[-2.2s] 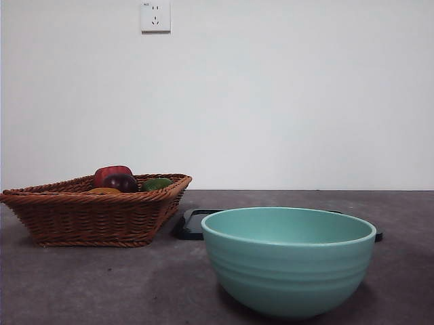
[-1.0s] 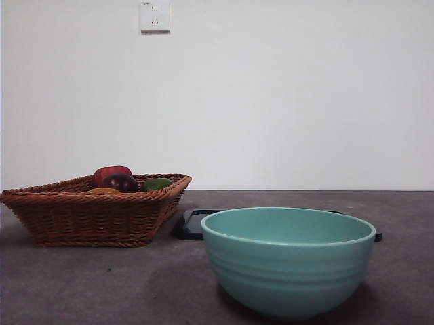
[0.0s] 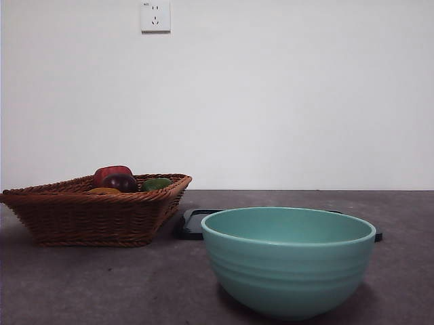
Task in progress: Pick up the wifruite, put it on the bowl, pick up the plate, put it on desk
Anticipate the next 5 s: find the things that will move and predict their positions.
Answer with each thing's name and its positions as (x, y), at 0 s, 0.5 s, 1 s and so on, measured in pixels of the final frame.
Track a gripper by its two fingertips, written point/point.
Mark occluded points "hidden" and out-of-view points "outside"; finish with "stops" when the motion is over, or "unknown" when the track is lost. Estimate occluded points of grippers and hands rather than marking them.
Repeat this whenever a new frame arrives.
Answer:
orange fruit: (103, 204) (103, 204) (103, 204) (103, 204) (103, 204) (103, 204) (102, 204) (100, 176) (92, 80) (120, 2) (214, 49)
left gripper: outside outside (19, 16)/(86, 0) (8, 51)/(76, 23) (24, 111)/(86, 95) (64, 176)/(132, 168) (75, 203)/(133, 200) (78, 178)/(123, 178) (66, 80)/(121, 84) (84, 0)/(152, 3) (176, 52)/(252, 54)

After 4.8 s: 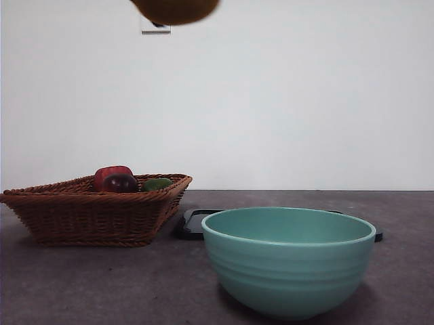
orange fruit: (175, 0) (280, 134) (304, 209) (299, 258) (293, 261) stops
left gripper: (137, 0)/(207, 0) (241, 140)/(328, 145) (268, 213)/(351, 228) (264, 261)/(341, 272) (241, 241)/(342, 241) (238, 45)/(353, 0) outside outside outside outside outside

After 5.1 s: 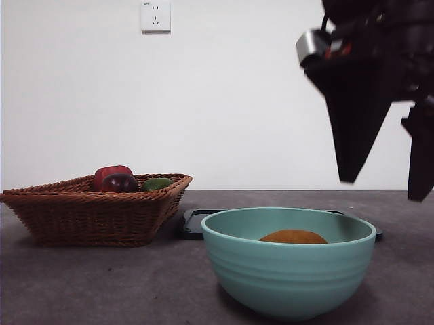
orange fruit: (293, 261) (293, 261) (295, 260) (303, 254) hidden (262, 203) hidden hidden hidden hidden hidden
teal bowl: (288, 261) (288, 261) (291, 260) (292, 241) (257, 188) (261, 203) stops
right gripper: (347, 182)/(415, 200) (344, 234)/(403, 237) (339, 247)/(373, 248) (331, 228)/(339, 227) (292, 178)/(298, 177) (289, 187)/(304, 187) (285, 120)/(338, 130) outside outside outside outside

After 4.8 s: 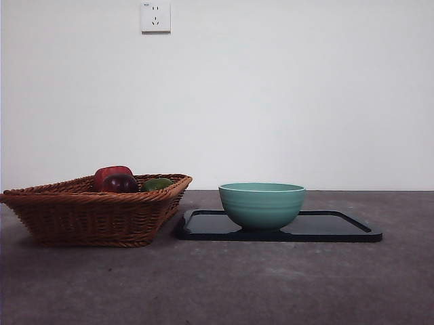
orange fruit: hidden hidden hidden hidden hidden hidden hidden (263, 153) (246, 86) (126, 69) (84, 150)
left gripper: outside outside (239, 72)/(310, 49) (231, 149)/(293, 141) (237, 180)/(299, 176) (236, 196)/(294, 194) (239, 204)/(281, 202) (245, 161)/(281, 161) (228, 86)/(266, 82) (102, 58)/(149, 65) (63, 145)/(108, 147)

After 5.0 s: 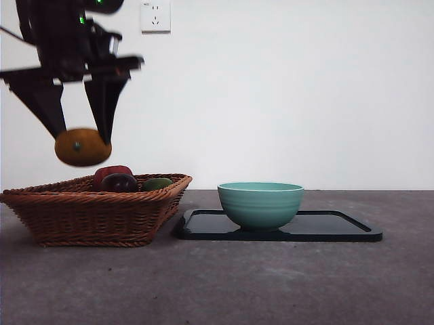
orange fruit: (83, 147) (101, 207) (106, 202) stops
teal bowl: (260, 205) (260, 205) (260, 205) (260, 205) (260, 205) (260, 205) (260, 205) (260, 205) (264, 204) (305, 165) (295, 223)
left gripper: (62, 143)/(108, 144) (80, 202)/(120, 200) (71, 198)/(136, 196) (139, 139)/(206, 127) (181, 112)/(256, 79) outside outside outside outside outside outside
right gripper: outside outside outside outside outside outside (317, 30)/(394, 81) (271, 152)/(333, 170) (291, 202)/(303, 207) (340, 165)/(350, 168) (336, 225)/(348, 227)

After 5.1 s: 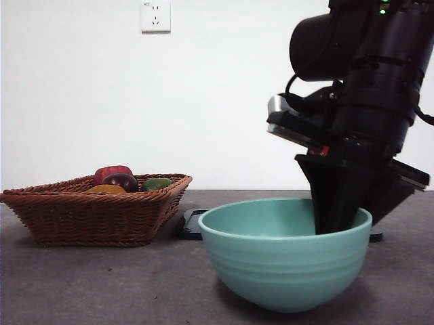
teal bowl: (285, 253) (296, 262) stops
right gripper: (328, 255)/(341, 257) (299, 252)/(372, 270) (319, 4)/(397, 53) outside outside outside outside outside outside outside outside

